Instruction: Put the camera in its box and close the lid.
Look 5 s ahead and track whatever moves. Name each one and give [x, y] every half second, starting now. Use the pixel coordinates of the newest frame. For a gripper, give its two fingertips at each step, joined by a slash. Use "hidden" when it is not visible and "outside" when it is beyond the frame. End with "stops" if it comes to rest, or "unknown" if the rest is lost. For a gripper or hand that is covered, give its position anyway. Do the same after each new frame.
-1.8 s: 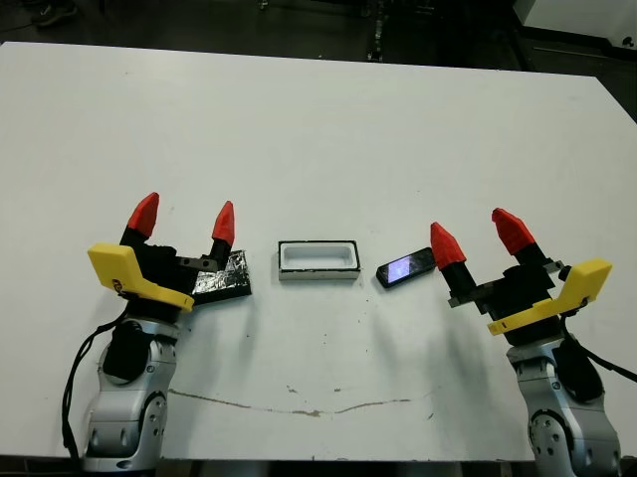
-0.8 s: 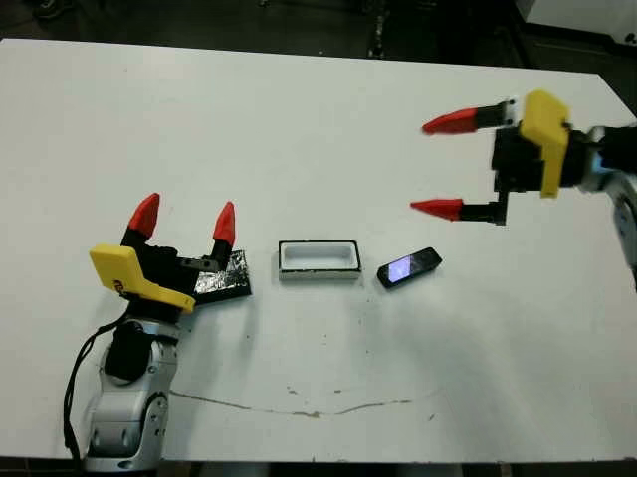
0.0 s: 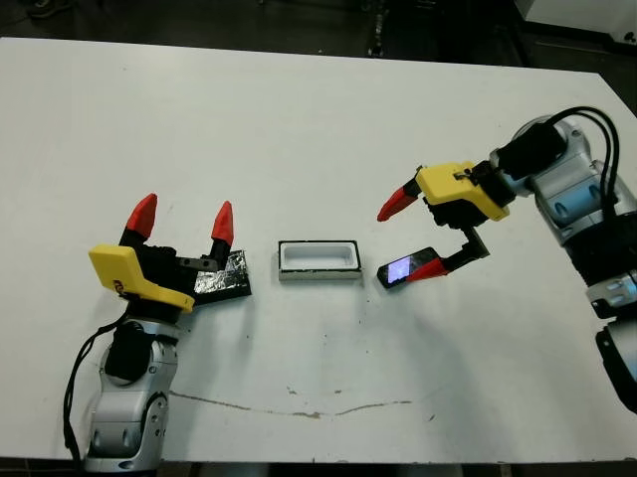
small black camera: [408, 267] [408, 267] [408, 267] [408, 267] [408, 267] [410, 245] [396, 225] [378, 208] [360, 190] [346, 198] [333, 213]
right gripper: [406, 279]/[378, 220] [406, 287]/[380, 230] [402, 301]/[377, 244] [396, 301]/[377, 258] [386, 290]/[376, 264] [382, 262]/[376, 240] [365, 237]/[363, 216] [345, 214]/[346, 193] [325, 190]/[329, 170] [311, 199]/[315, 179] [298, 215]/[301, 196]

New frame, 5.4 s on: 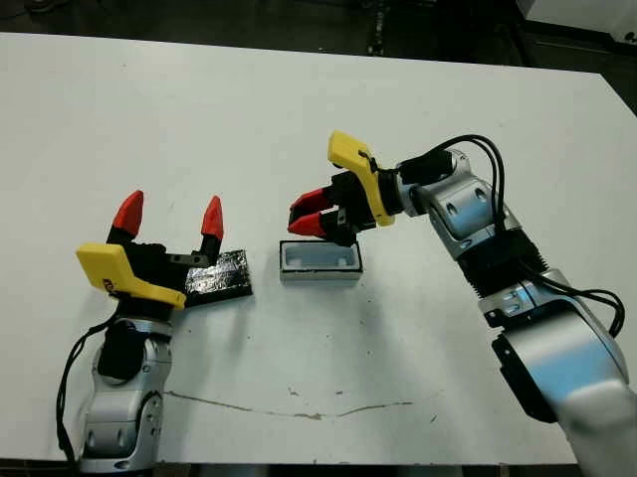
small black camera: [322, 225] [316, 236] [314, 244] [316, 248] [320, 252] stops
left gripper: [140, 191]/[217, 196] [141, 191]/[217, 196] [141, 192]/[217, 197] [141, 192]/[217, 197] [141, 192]/[217, 197] [141, 192]/[217, 197] [141, 192]/[217, 197] [142, 190]/[218, 197] [144, 186]/[220, 198] [153, 182]/[221, 207] [194, 174]/[221, 245]
right gripper: [288, 229]/[291, 209] [281, 238]/[284, 218] [279, 246]/[282, 226] [282, 252]/[284, 232] [286, 257]/[287, 236] [290, 256]/[291, 236] [297, 263]/[297, 231] [337, 260]/[347, 226] [395, 247]/[425, 223] [446, 237]/[485, 221] [464, 236]/[479, 231]

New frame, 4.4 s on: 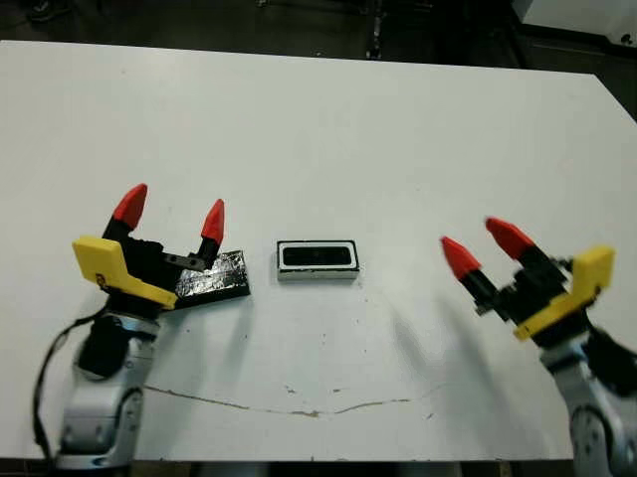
shiny black box lid: [202, 280] [202, 280] [202, 280] [202, 280] [202, 280] [202, 280] [203, 279] [204, 276] [206, 273] [210, 264] [214, 255]
left gripper: [145, 184]/[221, 199] [186, 176]/[221, 238] [219, 205]/[221, 275] [226, 225]/[224, 292] [226, 232]/[225, 299] [223, 236]/[225, 302] [218, 238]/[222, 301] [213, 239]/[219, 298] [216, 239]/[220, 294] [218, 234]/[226, 283] [220, 229]/[232, 272]
right gripper: [442, 237]/[487, 220] [460, 236]/[480, 229] [467, 232]/[475, 229] [465, 234]/[470, 231] [463, 235]/[469, 232] [462, 236]/[468, 233] [461, 237]/[467, 234] [460, 239]/[466, 236] stops

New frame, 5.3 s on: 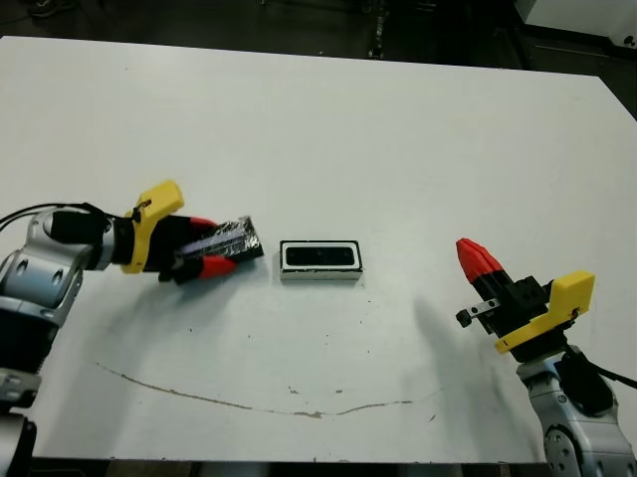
shiny black box lid: [216, 249] [239, 241] [255, 248] [271, 253] [275, 254] [286, 255] [308, 255] [327, 256] [329, 257] stops
left gripper: [221, 227]/[236, 265] [244, 217]/[258, 257] [262, 225]/[274, 265] [278, 231]/[288, 272] [282, 232]/[292, 274] [295, 234]/[303, 276] [316, 233]/[324, 276] [334, 232]/[342, 277] [337, 231]/[344, 279] [341, 230]/[347, 282] [339, 226]/[346, 282]

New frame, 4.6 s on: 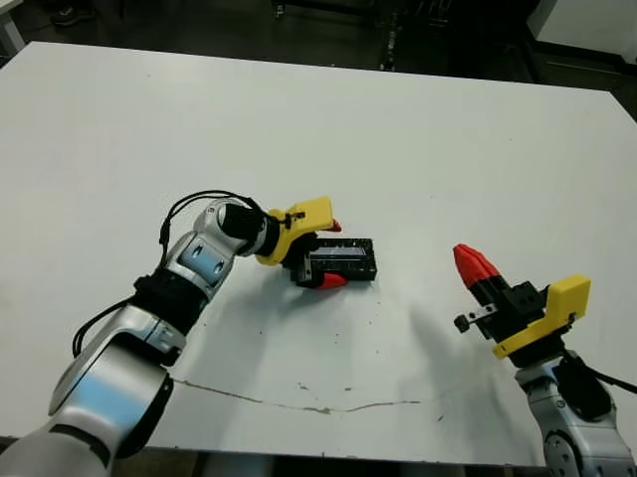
shiny black box lid: [332, 259] [330, 259] [317, 258] stops
left gripper: [341, 230]/[347, 282] [338, 225]/[345, 282] [315, 237]/[331, 292] [232, 202]/[264, 248] [237, 176]/[270, 205] [242, 151]/[277, 162] [274, 188]/[296, 195] [307, 224]/[315, 229] [303, 222]/[308, 226] [231, 167]/[236, 170] [164, 170]/[171, 173]
right gripper: [454, 247]/[460, 244] [454, 247]/[460, 244] [454, 247]/[460, 244] [454, 246]/[460, 243] [454, 246]/[460, 243] [454, 246]/[460, 243] [454, 247]/[460, 244] [454, 247]/[460, 244] [454, 247]/[460, 244] [455, 244]/[461, 241] [462, 232]/[468, 229]

